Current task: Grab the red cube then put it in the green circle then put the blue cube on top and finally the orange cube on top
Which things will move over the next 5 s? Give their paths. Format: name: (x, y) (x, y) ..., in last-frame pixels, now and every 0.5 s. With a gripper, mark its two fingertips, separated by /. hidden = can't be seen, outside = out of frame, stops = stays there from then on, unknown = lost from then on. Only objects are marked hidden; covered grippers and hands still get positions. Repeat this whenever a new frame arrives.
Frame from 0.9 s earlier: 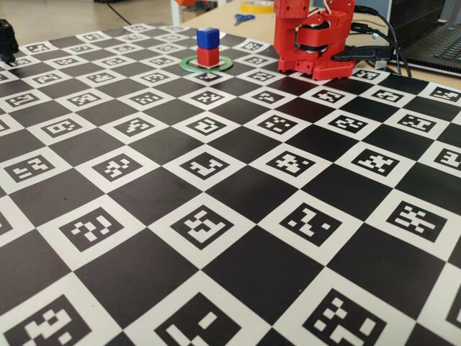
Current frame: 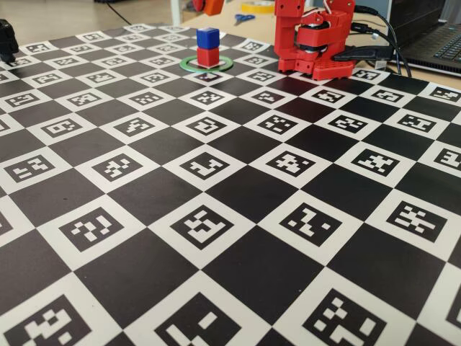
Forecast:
orange cube: (214, 4) (213, 14) (211, 15) (210, 17) (208, 18) stops
red robot gripper: (199, 12)/(215, 9) (200, 22)/(215, 18) (198, 23)/(213, 19) (194, 23)/(212, 19) (187, 23)/(212, 19) (181, 22)/(212, 19) outside outside outside outside (242, 67)/(237, 65)

